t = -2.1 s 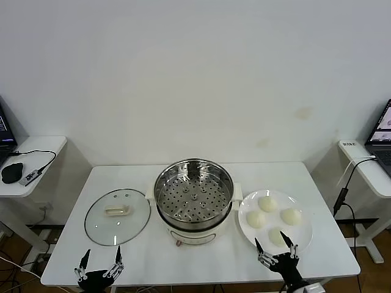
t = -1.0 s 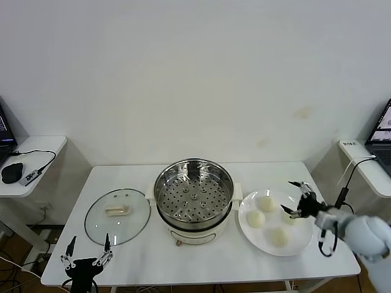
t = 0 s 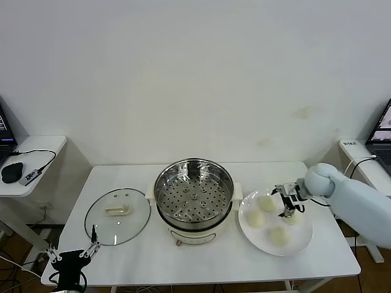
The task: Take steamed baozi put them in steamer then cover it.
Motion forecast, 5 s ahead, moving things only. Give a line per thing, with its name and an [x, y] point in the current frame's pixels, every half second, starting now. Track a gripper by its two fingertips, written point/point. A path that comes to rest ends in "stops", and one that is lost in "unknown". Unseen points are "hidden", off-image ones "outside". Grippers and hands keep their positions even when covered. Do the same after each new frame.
white baozi: [268, 204] [268, 204] [268, 203] [265, 187] [252, 158] [216, 161] [196, 172] [193, 177] stops
robot's left gripper: [61, 227]/[94, 223] [60, 225]/[93, 221] [59, 225]/[92, 221] [64, 224]/[96, 221] [70, 225]/[100, 221] [74, 228]/[102, 222] [75, 229]/[103, 223] [75, 227]/[104, 221] [76, 226]/[105, 220] [75, 225]/[105, 219] [79, 224]/[109, 219]
robot's right gripper: [271, 195]/[276, 215] [267, 195]/[272, 213] [268, 197]/[272, 210] [267, 177]/[271, 192] [240, 149]/[245, 164] [203, 159]/[212, 172] [187, 171]/[200, 180] [187, 175]/[201, 182] [185, 172]/[204, 180] [194, 159]/[212, 175] [247, 164]/[259, 186]

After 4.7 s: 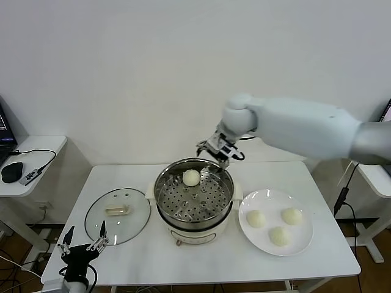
white baozi: [256, 219] [256, 219] [256, 219] [256, 219] [256, 219] [257, 216] [263, 198] [262, 180] [230, 166] [193, 179] [180, 189]
robot's left gripper: [76, 224]/[105, 219] [81, 224]/[110, 220] [79, 223]/[108, 219] [78, 225]/[107, 221] [77, 225]/[106, 221] [77, 225]/[106, 221] [78, 222]/[108, 218] [79, 220]/[109, 216] [77, 218]/[107, 214] [77, 216]/[107, 211] [75, 215]/[105, 210]
robot's right gripper: [212, 156]/[228, 174] [263, 175]/[274, 197] [272, 199]/[281, 221] [261, 207]/[269, 228] [256, 211]/[263, 231] [255, 213]/[260, 228] [264, 198]/[268, 214] [261, 164]/[266, 181] [221, 159]/[224, 177] [189, 176]/[191, 193] [177, 186]/[178, 203]

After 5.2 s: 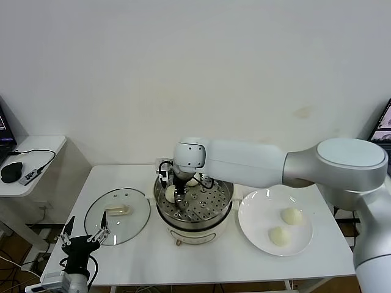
white baozi: [279, 236] [279, 236] [279, 236] [279, 236] [279, 236] [279, 236] [280, 236] [280, 235] [274, 207] [266, 172] [230, 184]
robot's left gripper: [75, 215]/[105, 210] [76, 215]/[106, 210] [78, 215]/[108, 211] [81, 216]/[111, 213] [82, 221]/[112, 217] [80, 223]/[109, 219] [77, 223]/[107, 219] [78, 223]/[108, 219] [79, 222]/[108, 218] [80, 220]/[110, 216] [75, 218]/[106, 214]
robot's right gripper: [175, 186]/[175, 203] [176, 181]/[178, 202] [204, 170]/[211, 192] [257, 181]/[268, 204] [287, 208]/[298, 231] [285, 222]/[295, 245] [277, 226]/[285, 248] [277, 228]/[283, 246] [279, 205]/[284, 223] [262, 164]/[267, 181] [214, 163]/[222, 181]

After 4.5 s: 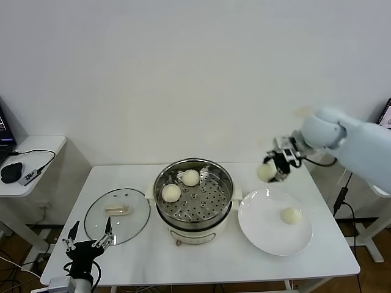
white baozi: [266, 172] [230, 184] [194, 196] [189, 208] stops
robot's left gripper: [80, 220]/[110, 216] [75, 218]/[106, 214] [70, 219]/[101, 214] [70, 220]/[100, 214] [71, 220]/[101, 215] [71, 220]/[102, 215] [77, 218]/[107, 215] [85, 219]/[114, 217] [83, 222]/[112, 220] [77, 224]/[107, 221] [77, 224]/[106, 221]
robot's right gripper: [262, 164]/[267, 181] [214, 163]/[222, 181] [187, 191]/[201, 205] [181, 205]/[198, 214] [180, 206]/[202, 215] [186, 188]/[208, 200] [225, 167]/[240, 188] [276, 178]/[285, 200] [292, 198]/[299, 220] [292, 203]/[298, 223] [289, 206]/[293, 225]

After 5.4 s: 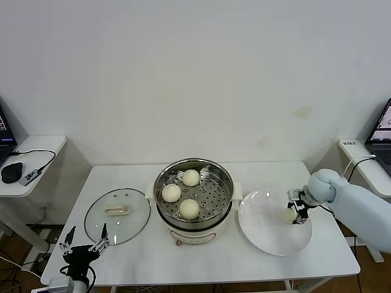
white baozi: [291, 215] [288, 197] [264, 175] [229, 172] [212, 184] [210, 189] stops
robot's left gripper: [77, 225]/[106, 222] [78, 223]/[107, 220] [78, 220]/[108, 218] [75, 218]/[105, 215] [71, 218]/[102, 214] [71, 218]/[102, 214] [71, 218]/[102, 214] [74, 219]/[104, 215] [73, 220]/[104, 216] [72, 215]/[102, 218] [98, 209]/[114, 223]
robot's right gripper: [289, 208]/[293, 224] [292, 197]/[296, 211] [267, 164]/[271, 180] [225, 162]/[227, 179] [211, 180]/[212, 196] [210, 183]/[212, 199] [211, 171]/[212, 193] [217, 165]/[213, 188] [230, 148]/[214, 168] [286, 157]/[261, 167] [335, 190]/[306, 192]

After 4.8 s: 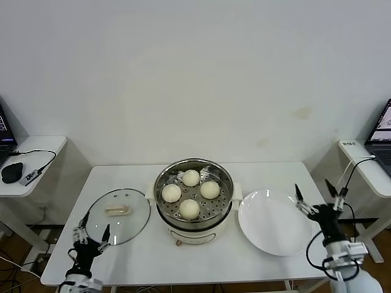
glass lid with cream handle: [117, 217] [117, 217] [117, 217] [118, 216] [118, 216] [118, 215] [117, 216] [113, 213] [94, 205] [101, 195] [131, 186]
robot's left gripper: [87, 211]/[109, 223] [105, 205]/[115, 219] [107, 197]/[113, 211] [110, 190]/[115, 205] [110, 187]/[115, 202] [112, 184]/[117, 199] [113, 189]/[117, 198] [115, 194]/[115, 195] [96, 184]/[96, 186] [82, 166]/[83, 168] [122, 160]/[123, 161]
robot's right gripper: [324, 178]/[295, 182] [340, 204]/[310, 204] [336, 214]/[306, 213] [334, 218]/[305, 217] [329, 221]/[301, 220] [326, 222]/[298, 222] [323, 223]/[295, 223] [319, 221]/[291, 222] [311, 219]/[284, 221] [308, 220]/[281, 222] [297, 220]/[271, 223]

